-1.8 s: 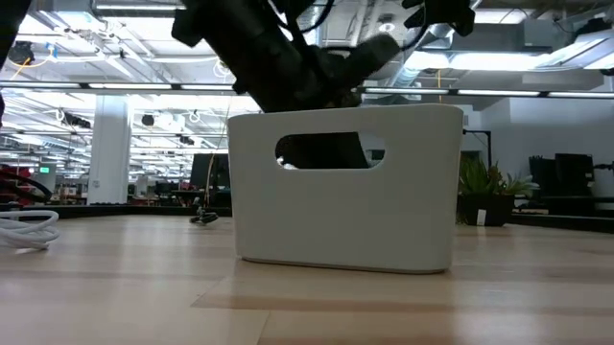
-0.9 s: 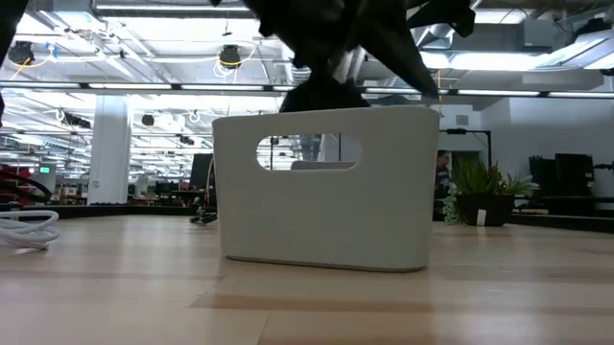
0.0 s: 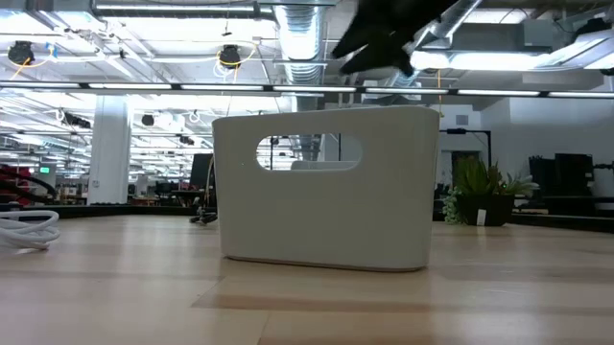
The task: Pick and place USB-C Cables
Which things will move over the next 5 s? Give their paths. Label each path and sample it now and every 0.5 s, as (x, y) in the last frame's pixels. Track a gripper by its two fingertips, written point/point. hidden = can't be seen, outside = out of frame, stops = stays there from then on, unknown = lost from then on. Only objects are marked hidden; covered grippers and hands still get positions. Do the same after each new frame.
coiled black USB-C cable: (204, 218) (204, 218) (204, 218) (204, 218) (204, 218) (204, 218) (204, 218) (204, 218) (202, 218) hidden (249, 50)
robot's right gripper: (333, 57)/(342, 73) (237, 104)/(253, 115) (203, 165)/(221, 168) (209, 188)/(236, 188) (202, 181)/(229, 183) (204, 194)/(231, 196) (194, 214)/(222, 215) (205, 229)/(218, 229) (210, 217)/(211, 217) (217, 115)/(218, 115) (277, 22)/(278, 22)

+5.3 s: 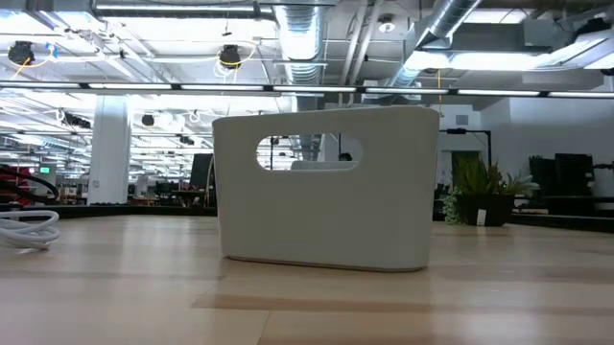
robot's right gripper: outside outside (328, 24)/(328, 25) outside outside/(320, 1) outside stops

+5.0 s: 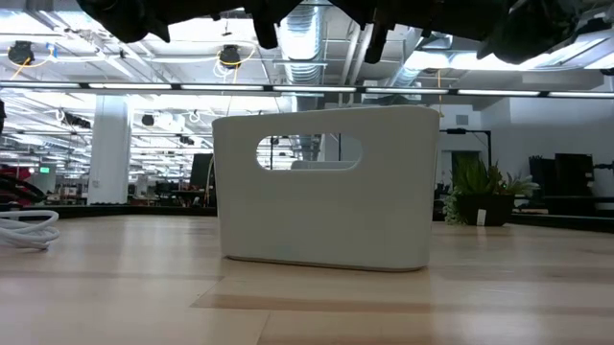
white plastic bin with handle slots: (325, 188) (325, 188) (325, 188) (325, 188) (325, 188) (324, 188) (303, 187) (297, 187) stops
coiled black USB-C cable: hidden hidden (309, 9) (292, 40) (293, 146) hidden hidden hidden hidden hidden hidden
robot's left gripper: outside outside outside (303, 27)/(304, 23) (332, 114)/(337, 110) (329, 178)/(334, 176) (329, 213)/(337, 211) (324, 210)/(353, 204) (284, 99)/(298, 77) outside outside
robot's right gripper: outside outside outside outside (399, 8)/(400, 31) (399, 8)/(400, 32) (399, 8)/(399, 31) (399, 8)/(399, 31) (399, 8)/(399, 31) (401, 15)/(401, 37) (401, 16)/(401, 38)

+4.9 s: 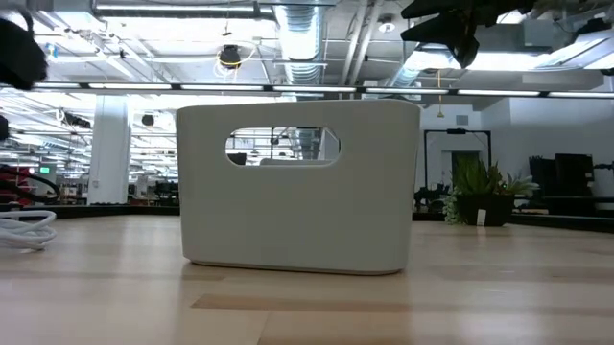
coiled white USB-C cable: (21, 230) (80, 228) (117, 226) (136, 224) (141, 224) (161, 223) hidden hidden hidden hidden hidden
robot's left gripper: outside (94, 226)/(91, 226) (246, 178)/(246, 178) (171, 150)/(171, 150) (32, 232)/(32, 232) (146, 244)/(146, 244) (279, 181)/(279, 181) (265, 71)/(265, 71) (208, 31)/(212, 14) (198, 32)/(204, 12) (194, 27)/(200, 7)
robot's right gripper: (401, 16)/(401, 38) (401, 16)/(401, 38) (401, 16)/(401, 38) (401, 18)/(402, 39) (404, 25)/(405, 46) (404, 27)/(405, 47) (398, 35)/(401, 54) (357, 105)/(366, 113) (306, 147)/(323, 148) (302, 189)/(318, 184) (303, 193)/(320, 191)

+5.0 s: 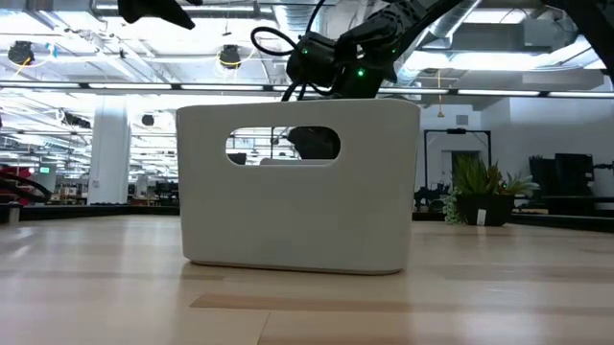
coiled white USB-C cable: hidden hidden hidden hidden (319, 144) hidden hidden hidden hidden hidden (352, 9)
robot's left gripper: (194, 27)/(200, 7) (192, 23)/(198, 1) (191, 25)/(196, 4) (189, 27)/(195, 6) (189, 26)/(195, 6) (194, 22)/(201, 2) outside outside outside (292, 8)/outside (317, 5)/outside
robot's right gripper: (303, 193)/(320, 191) (309, 223)/(327, 216) (314, 227)/(328, 221) (323, 226)/(325, 226) (313, 173)/(313, 173) (316, 45)/(317, 45) outside outside outside outside outside/(346, 0)

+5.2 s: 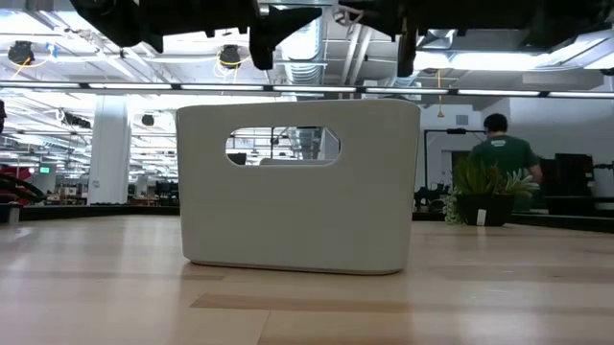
coiled white USB-C cable: (346, 12) (334, 15) (312, 8) (306, 10) (303, 17) (259, 22) (253, 11) (269, 123) (285, 158) hidden hidden
robot's left gripper: (321, 10)/outside (321, 18)/outside (322, 17)/outside (321, 4)/outside (320, 1)/(320, 0) (284, 9)/(284, 8) (292, 3)/(292, 2) (312, 114)/(313, 113) (325, 180)/(326, 179) (322, 181)/(327, 179) (320, 181)/(342, 171)
robot's right gripper: (340, 5)/(340, 6) (328, 7)/(328, 8) outside (298, 0)/(298, 2) outside/(302, 23) outside outside outside outside stops

